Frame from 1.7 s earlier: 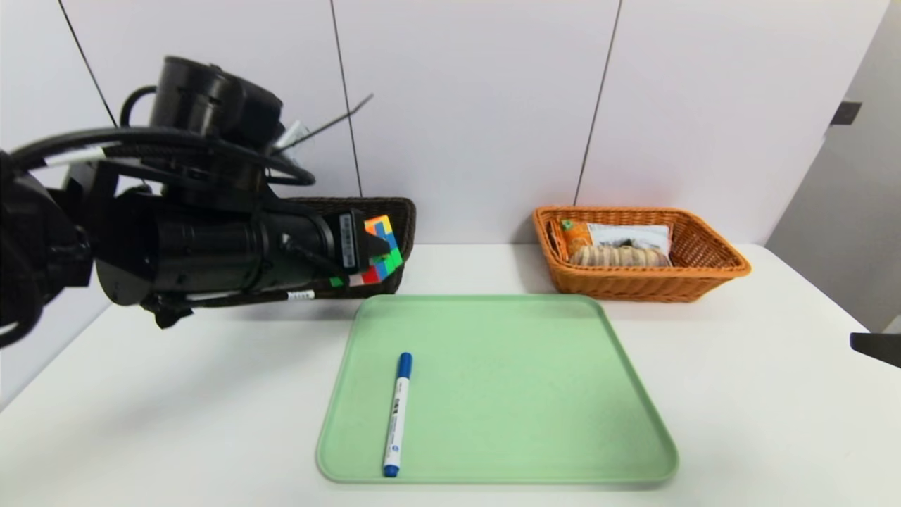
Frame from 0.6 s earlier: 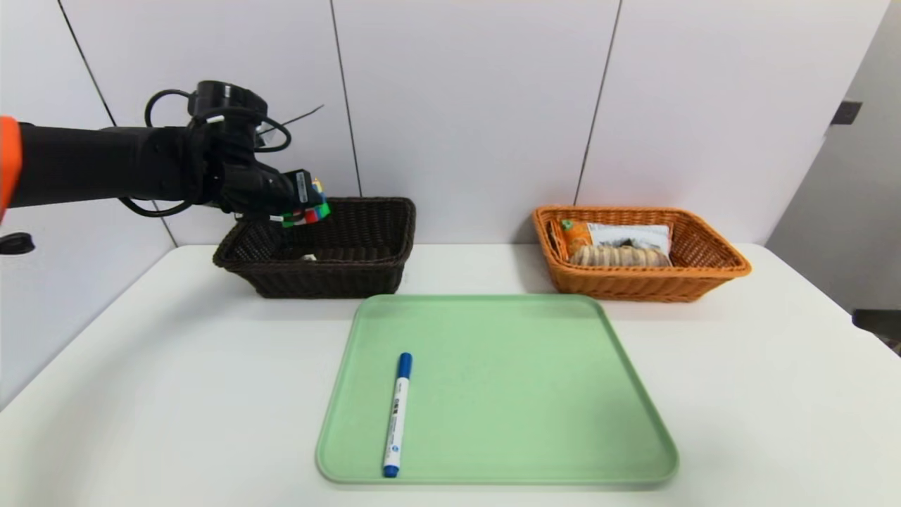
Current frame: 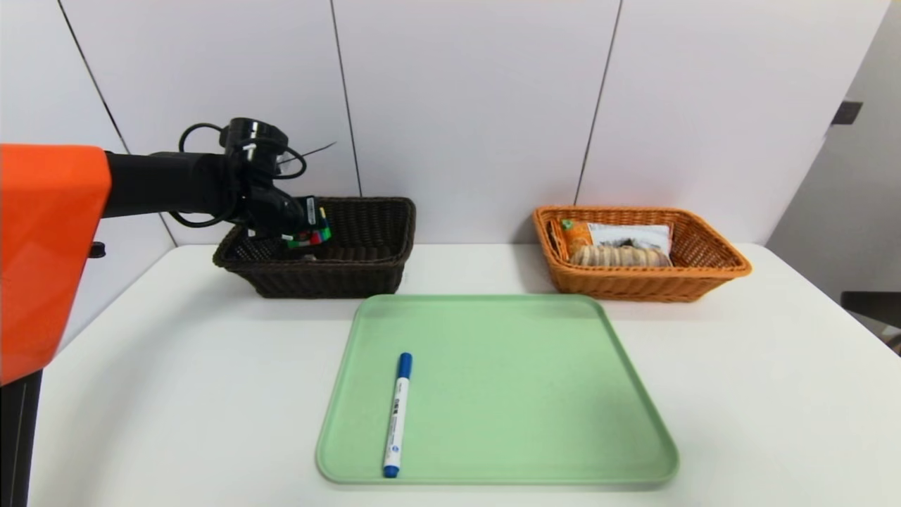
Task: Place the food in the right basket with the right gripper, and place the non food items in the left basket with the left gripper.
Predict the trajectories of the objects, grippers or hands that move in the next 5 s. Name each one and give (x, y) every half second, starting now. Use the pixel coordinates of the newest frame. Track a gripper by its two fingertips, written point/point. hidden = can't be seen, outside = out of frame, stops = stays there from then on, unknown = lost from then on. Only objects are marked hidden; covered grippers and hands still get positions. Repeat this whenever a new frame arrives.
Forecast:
robot's left gripper: (296, 230)/(323, 225) (298, 229)/(324, 224) (288, 231)/(329, 223) (279, 181)/(338, 171) (274, 262)/(362, 254) (327, 343)/(423, 347) (347, 375)/(438, 386) (353, 381)/(438, 394) (367, 395)/(446, 409) (366, 396)/(442, 408) (375, 399)/(435, 407)
robot's right gripper: (848, 302)/outside (841, 303)/outside (839, 303)/outside (835, 317)/outside (840, 350)/outside (860, 436)/outside (777, 370)/(862, 341) (728, 327)/(808, 307) (733, 342)/(814, 319) stops

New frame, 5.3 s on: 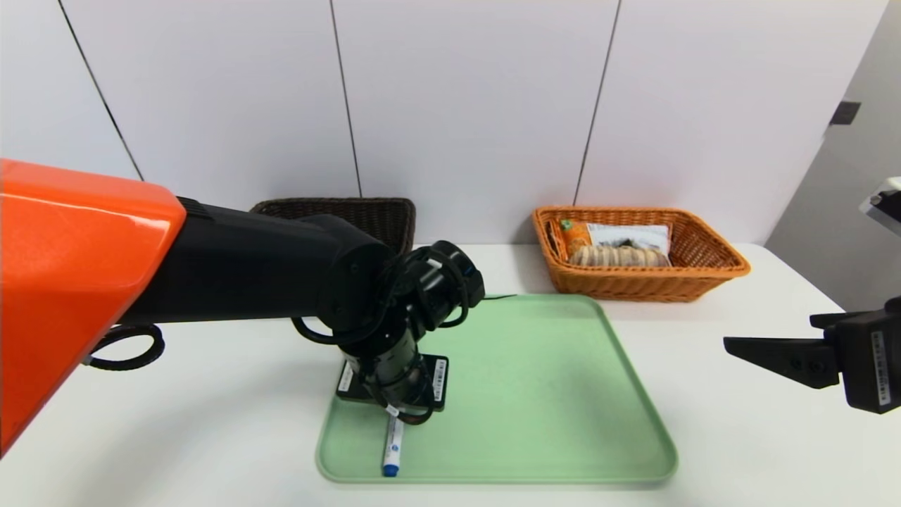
blue and white marker: (397, 414) (396, 415) (411, 335) (357, 192) (334, 212) (321, 237) (321, 248) hidden hidden hidden hidden
robot's left gripper: (385, 400)/(423, 405) (399, 401)/(406, 402) (413, 311)/(420, 310) (351, 174)/(357, 170) (314, 203)/(317, 198) (314, 235)/(318, 231) (310, 246)/(318, 236) (298, 251)/(323, 219) (256, 161)/(305, 128) (205, 128)/(279, 127) (51, 159)/(152, 156)
robot's right gripper: (732, 346)/(813, 323) (731, 348)/(812, 325) (731, 353)/(812, 330) (733, 356)/(815, 332) (743, 356)/(824, 332) (755, 368)/(837, 342) (763, 374)/(845, 347) (764, 374)/(846, 347) (765, 362)/(849, 336) (756, 286)/(839, 263) (773, 237)/(852, 223)

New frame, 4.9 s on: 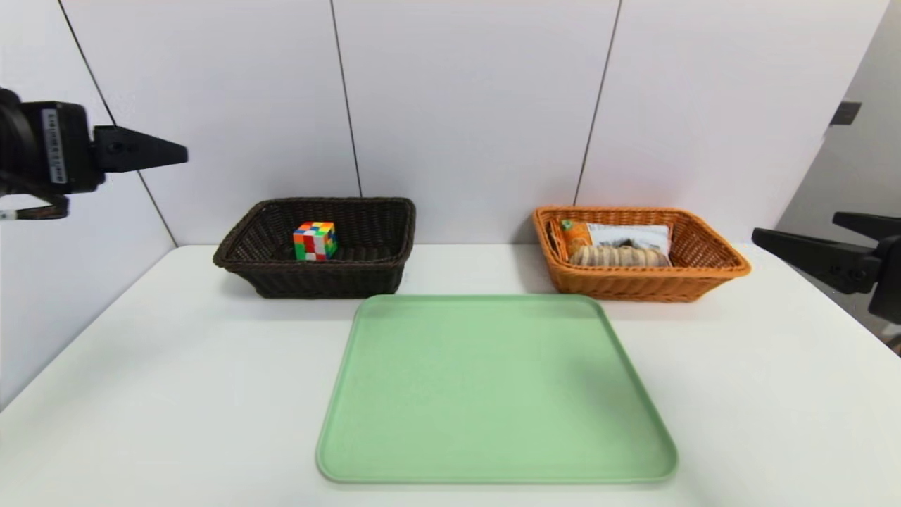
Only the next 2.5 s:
robot's left gripper: (82, 154)/(179, 153) outside/(20, 290) outside outside outside outside
robot's right gripper: (761, 239)/(837, 223) (850, 318)/outside outside outside outside outside

